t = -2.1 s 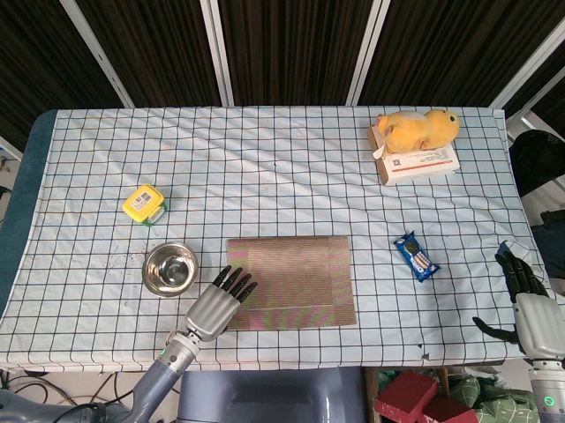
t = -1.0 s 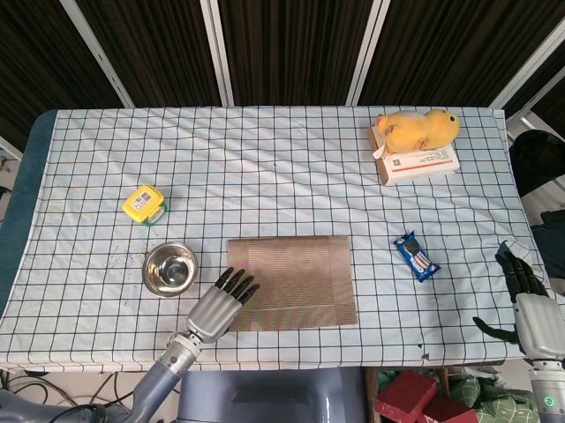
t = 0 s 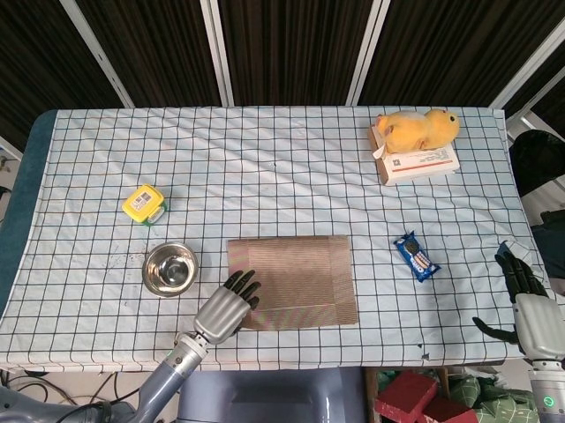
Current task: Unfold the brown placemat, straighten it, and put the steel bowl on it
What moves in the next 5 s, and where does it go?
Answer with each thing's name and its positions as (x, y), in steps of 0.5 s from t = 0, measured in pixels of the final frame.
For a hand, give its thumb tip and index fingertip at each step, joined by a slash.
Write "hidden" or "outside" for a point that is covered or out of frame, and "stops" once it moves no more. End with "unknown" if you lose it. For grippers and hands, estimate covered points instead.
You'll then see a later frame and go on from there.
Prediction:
brown placemat: (292, 283) (292, 283) (288, 281) (280, 281) (278, 274) (279, 249) (277, 241) stops
left robot hand: (243, 322)/(258, 300) (246, 320)/(256, 304) (241, 314)/(250, 298) (232, 290)/(239, 273) (236, 240)/(240, 220) (231, 188)/(231, 158) (216, 184)/(213, 125) (166, 211)/(162, 151) (90, 258)/(68, 194) (71, 268)/(40, 206) (71, 265)/(38, 204)
right robot hand: (473, 318)/(495, 255) (473, 318)/(495, 255) (473, 318)/(495, 255) (473, 318)/(496, 254) (473, 317)/(499, 253) (475, 315)/(502, 253) (476, 316)/(503, 254) (477, 316)/(503, 255) (468, 315)/(489, 253) (420, 311)/(418, 247) (354, 319)/(338, 258)

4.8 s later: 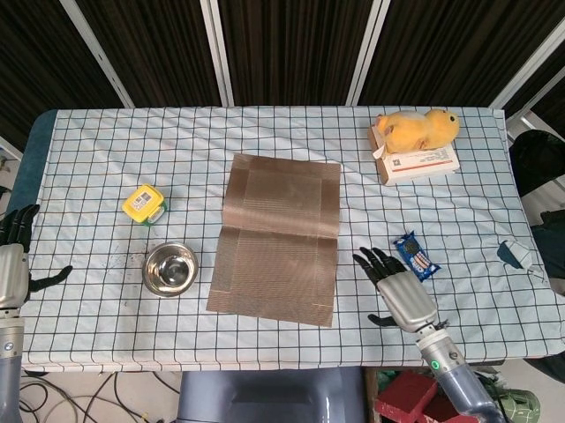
brown placemat: (277, 240) (277, 240) (277, 240) (277, 240) (277, 238) (276, 234) (275, 233) (275, 233) (278, 235) (295, 247) (328, 246)
right robot hand: (368, 316)/(353, 255) (332, 323)/(315, 263) (322, 329)/(309, 270) (322, 329)/(310, 273) (319, 326)/(310, 271) (318, 315)/(311, 266) (316, 306)/(314, 288) (316, 298)/(315, 293) (321, 301)/(320, 296) (359, 295)/(357, 290) (417, 255)/(417, 245)

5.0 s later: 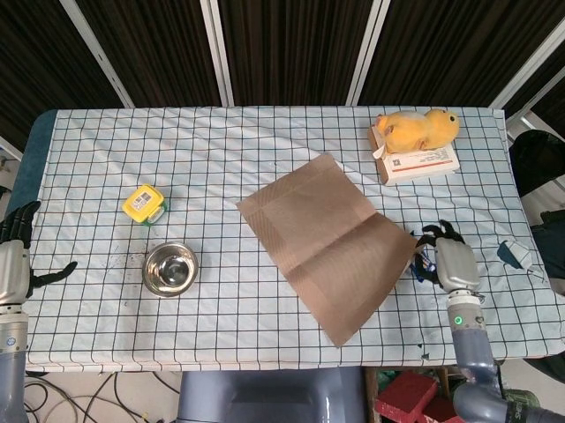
brown placemat: (328, 246) (362, 231) (366, 237) stops
left robot hand: (77, 262)/(41, 201) (78, 263)/(41, 202) (81, 263)/(47, 203) (87, 265)/(57, 204) (110, 258)/(96, 193) (179, 241)/(187, 180) (232, 232)/(255, 178) (254, 235)/(278, 189) (265, 238)/(287, 197) (277, 238)/(297, 202) (285, 237)/(303, 207)
right robot hand: (417, 255)/(417, 245) (443, 198)/(445, 182) (454, 210)/(462, 154) (474, 244)/(497, 182) (493, 293)/(530, 231) (489, 301)/(523, 238) stops

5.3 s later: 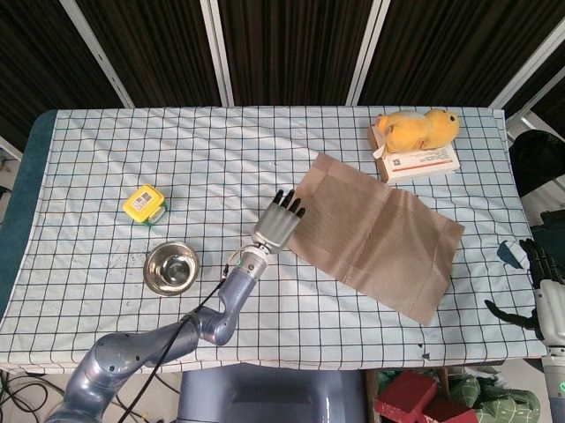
brown placemat: (366, 237) (366, 237) (362, 237) (347, 239) (334, 258) (322, 273) (314, 279) (309, 281) stops
left robot hand: (288, 235)/(305, 210) (287, 233)/(300, 214) (282, 230)/(295, 212) (267, 231)/(280, 211) (261, 275)/(273, 258) (252, 309)/(265, 294) (240, 320)/(254, 304) (232, 324)/(250, 304) (219, 331)/(249, 296) (181, 310)/(202, 272) (161, 303)/(177, 265)

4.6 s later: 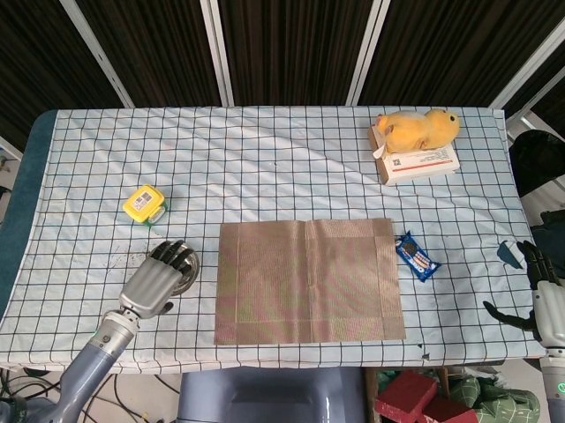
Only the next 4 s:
steel bowl: (171, 269) (171, 269) (171, 269) (179, 262) (192, 249) (243, 243) (290, 258) (309, 272) (308, 272)
left robot hand: (172, 305)/(191, 267) (158, 302)/(173, 265) (161, 294)/(174, 263) (171, 283)/(183, 260) (185, 271)/(197, 252) (234, 266)/(245, 249) (281, 276)/(292, 260) (282, 284)/(299, 260) (256, 279)/(282, 243)

